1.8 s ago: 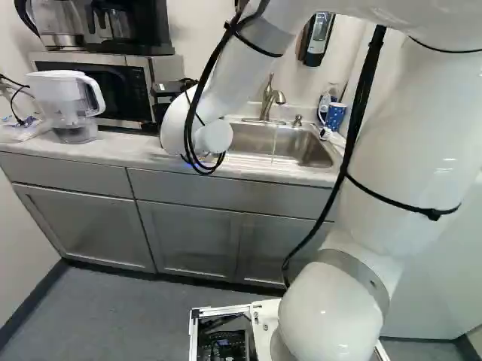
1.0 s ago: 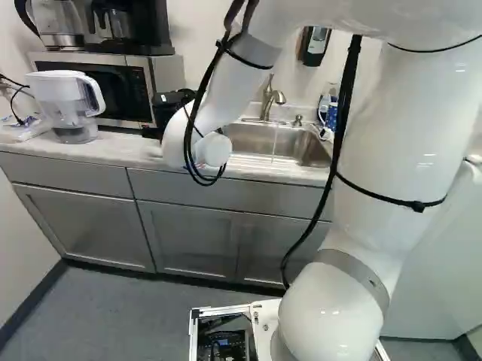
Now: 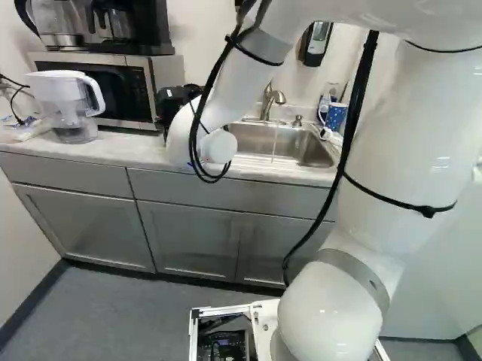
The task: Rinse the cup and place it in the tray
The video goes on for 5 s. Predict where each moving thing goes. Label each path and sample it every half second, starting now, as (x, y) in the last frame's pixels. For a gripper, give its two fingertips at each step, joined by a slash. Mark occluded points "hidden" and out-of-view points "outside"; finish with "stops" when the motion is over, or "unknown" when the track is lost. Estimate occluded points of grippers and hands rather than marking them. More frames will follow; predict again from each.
black cup: (174, 126) (188, 118) hidden hidden hidden hidden hidden hidden hidden hidden hidden
robot gripper: (163, 121)/(185, 123) (177, 112)/(199, 114) (191, 111)/(213, 112) (204, 109)/(226, 111) (217, 111)/(239, 112) (229, 113)/(251, 114) (240, 119)/(262, 120) (251, 125)/(272, 127) (260, 129)/(282, 131) (268, 131)/(290, 132) (269, 131)/(291, 132)

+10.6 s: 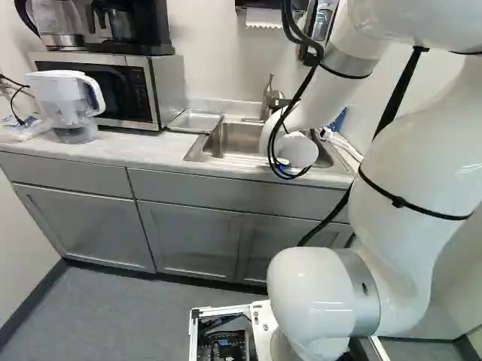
robot gripper: (269, 131)/(291, 132) (265, 130)/(287, 132) (261, 129)/(283, 131) (255, 126)/(277, 128) (244, 120)/(266, 122) (234, 114)/(256, 116) (226, 109)/(248, 111) (221, 103)/(243, 106) (216, 97)/(237, 101) (215, 93)/(234, 102) (216, 90)/(232, 104)

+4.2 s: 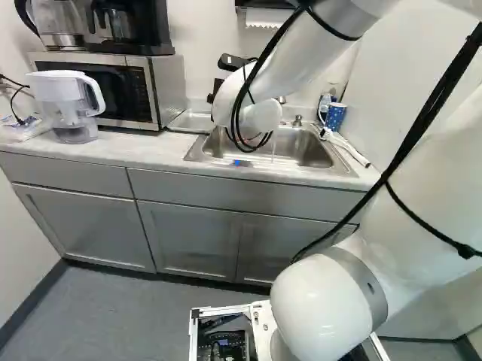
robot gripper: (215, 95)/(236, 101) (215, 92)/(234, 103) (216, 89)/(232, 105) (218, 88)/(230, 106) (220, 87)/(228, 107) (223, 88)/(226, 108) (225, 89)/(223, 110) stops

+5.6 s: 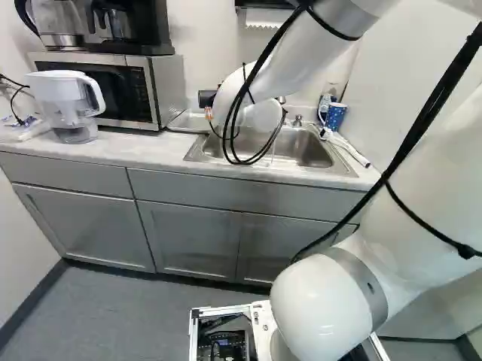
robot gripper: (224, 88)/(224, 109) (221, 87)/(227, 107) (219, 88)/(229, 106) (217, 89)/(231, 105) (215, 91)/(233, 103) (215, 94)/(235, 101) (213, 96)/(233, 100) (209, 97)/(230, 99) (203, 96)/(222, 98) (197, 99)/(216, 101) (194, 103)/(212, 104)

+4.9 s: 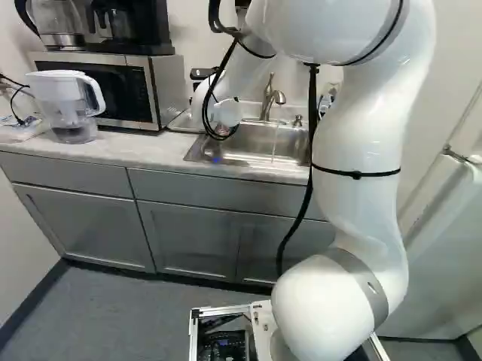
robot gripper: (194, 102)/(212, 104) (192, 105)/(210, 107) (191, 107)/(209, 108) (186, 107)/(215, 108) (185, 101)/(216, 102) (185, 95)/(217, 97) (185, 90)/(217, 92) (186, 86)/(218, 87) (196, 79)/(228, 80) (207, 73)/(239, 75) (218, 66)/(250, 69)

